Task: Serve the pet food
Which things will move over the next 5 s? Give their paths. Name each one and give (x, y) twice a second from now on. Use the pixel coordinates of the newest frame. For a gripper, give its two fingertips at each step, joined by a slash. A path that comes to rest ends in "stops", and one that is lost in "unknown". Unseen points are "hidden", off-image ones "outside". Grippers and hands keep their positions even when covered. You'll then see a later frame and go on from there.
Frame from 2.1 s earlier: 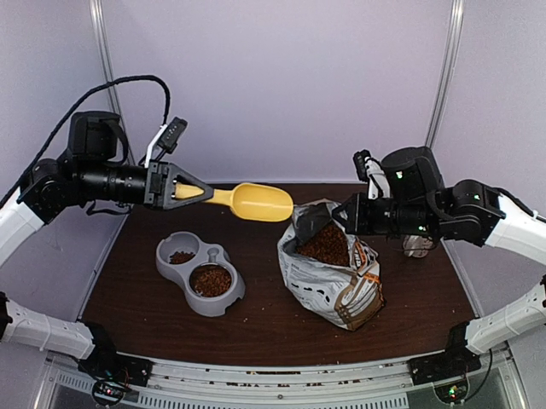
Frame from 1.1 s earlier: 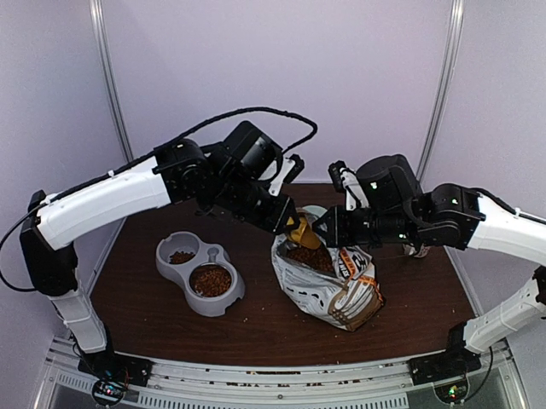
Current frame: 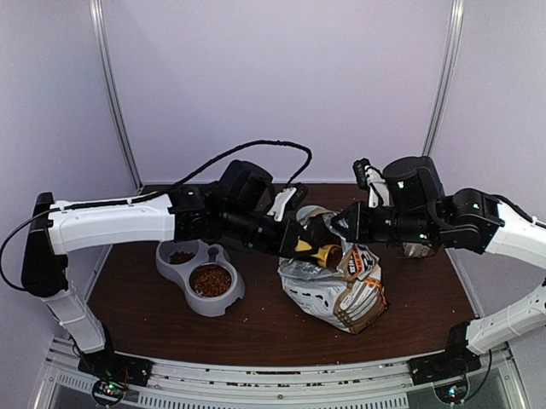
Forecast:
yellow plastic scoop: (322, 254) (314, 251) (301, 245) (290, 240) (291, 234) (291, 228) (289, 219) (288, 209) (287, 196) (287, 187) (272, 188)
left gripper: (319, 247)/(317, 252) (300, 243)/(298, 249) (280, 237)/(278, 242) (262, 230)/(261, 236) (260, 226)/(260, 231) (259, 221)/(258, 226) (256, 212)/(255, 217) (252, 203)/(252, 208) (249, 191)/(248, 197) (247, 182)/(247, 188) (233, 184)/(233, 190)
right gripper: (331, 219)/(331, 224) (343, 216)/(343, 221) (345, 215)/(345, 220) (347, 214)/(347, 219) (349, 212)/(349, 218) (351, 211)/(351, 216) (352, 210)/(352, 215) stops

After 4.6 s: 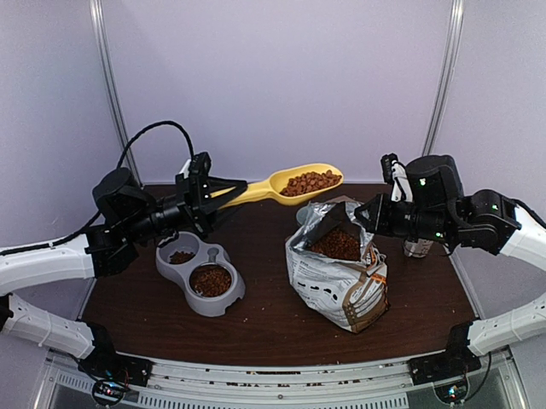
yellow plastic scoop: (287, 187) (268, 188) (249, 189) (221, 197) (185, 213) (169, 227) (166, 239) (163, 249) (153, 244) (142, 236) (143, 235)
left gripper: (247, 181)/(247, 187) (230, 185)/(230, 191) (213, 189)/(213, 194) (189, 199)/(189, 203) (158, 217)/(158, 221) (145, 229)/(145, 233) (145, 239)/(144, 243) (144, 246)/(143, 251) (137, 238)/(137, 242) (129, 227)/(128, 232) (132, 227)/(131, 231)

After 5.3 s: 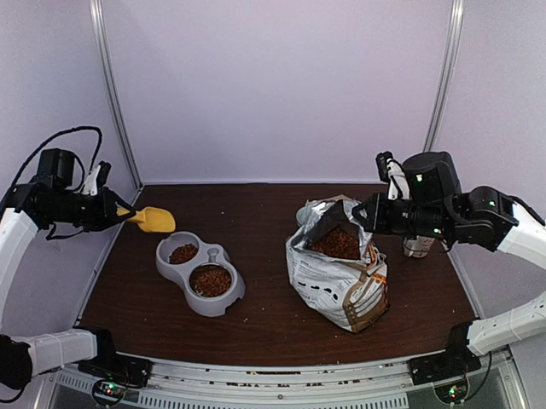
yellow plastic scoop: (149, 219) (203, 194) (269, 213) (287, 237) (302, 257) (304, 259) (289, 250) (273, 239) (271, 228) (274, 213) (274, 204)
white and brown pet food bag: (337, 266) (334, 265) (333, 267) (328, 275) (323, 281) (325, 279) (327, 275) (330, 272) stops
left gripper: (136, 211)/(135, 216) (173, 187)/(172, 194) (248, 202)/(246, 208) (277, 227)/(275, 233) (301, 249)/(298, 255) (294, 251)/(292, 256) (264, 240)/(263, 245) (243, 231)/(242, 236) (237, 222)/(236, 228) (235, 209)/(234, 215) (235, 200)/(234, 206)
right gripper: (352, 209)/(352, 214) (337, 212)/(337, 217) (333, 216)/(333, 221) (314, 225)/(315, 230) (301, 232)/(302, 237) (315, 228)/(316, 233) (324, 223)/(325, 228) (330, 220)/(330, 225) (334, 216)/(334, 222) stops

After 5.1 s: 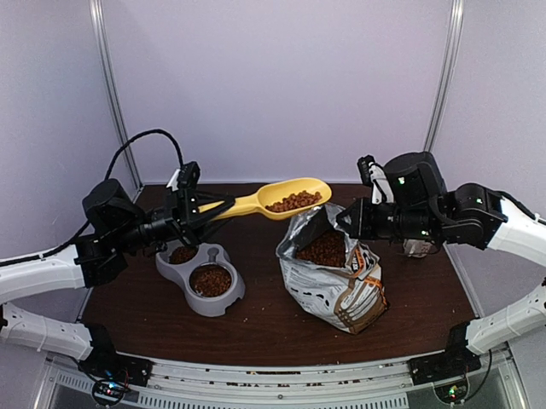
yellow plastic scoop: (274, 201) (226, 211) (194, 231) (187, 249) (183, 257) (177, 262) (171, 262) (164, 256) (158, 255) (148, 242) (142, 226)
left gripper: (235, 198)/(234, 204) (194, 212)/(194, 217) (168, 234)/(167, 238) (164, 249)/(163, 253) (160, 256)/(159, 261) (156, 259)/(155, 263) (152, 257)/(151, 261) (146, 249)/(145, 253) (142, 247)/(141, 251) (139, 235)/(137, 240) (139, 220)/(137, 225)

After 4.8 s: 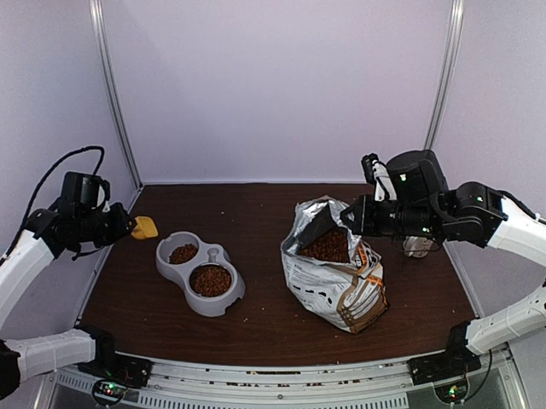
yellow plastic scoop: (140, 227) (146, 225) (157, 222) (167, 222) stops
white and brown pet food bag: (333, 267) (332, 267) (332, 267) (332, 267) (333, 267) (333, 269) (338, 286) (338, 287) (337, 288) (336, 291) (335, 293)
left gripper: (136, 222)/(135, 227) (143, 218)/(141, 222) (154, 217)/(151, 221) (161, 223)/(158, 228) (155, 208)/(153, 215) (225, 217)/(223, 222) (265, 213)/(282, 237) (297, 235)/(306, 247) (308, 251)/(307, 258) (301, 248)/(300, 255) (302, 253)/(300, 260)
right gripper: (340, 213)/(340, 218) (337, 214)/(337, 219) (336, 214)/(336, 219) (337, 214)/(337, 219) (339, 214)/(339, 219) (344, 218)/(344, 223) (351, 239)/(352, 245) (345, 242)/(346, 248) (345, 234)/(345, 239) (351, 249)/(352, 255) (344, 261)/(346, 267)

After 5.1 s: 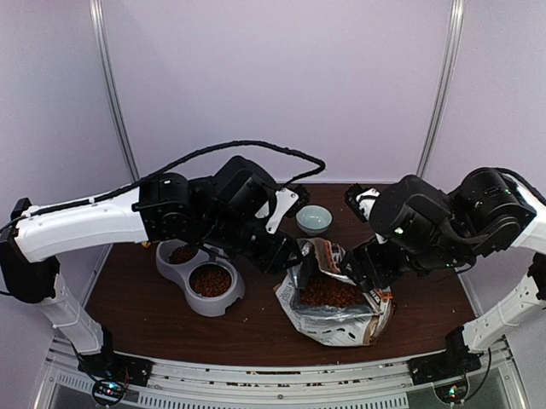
left gripper: (303, 255)/(300, 262) (303, 257)/(300, 264) (300, 256)/(297, 262) (288, 251)/(288, 261) (262, 242)/(268, 260) (236, 232)/(249, 258) (266, 248)/(271, 278) (283, 258)/(284, 279) (288, 266)/(288, 272) (287, 265)/(286, 269) (278, 262)/(276, 268)
right gripper: (340, 264)/(343, 270) (352, 286)/(356, 290) (366, 308)/(371, 311) (372, 276)/(383, 283) (363, 264)/(390, 278) (354, 252)/(396, 273) (351, 249)/(396, 268) (350, 248)/(394, 265) (349, 247)/(393, 264) (345, 240)/(354, 245) (363, 209)/(348, 241)

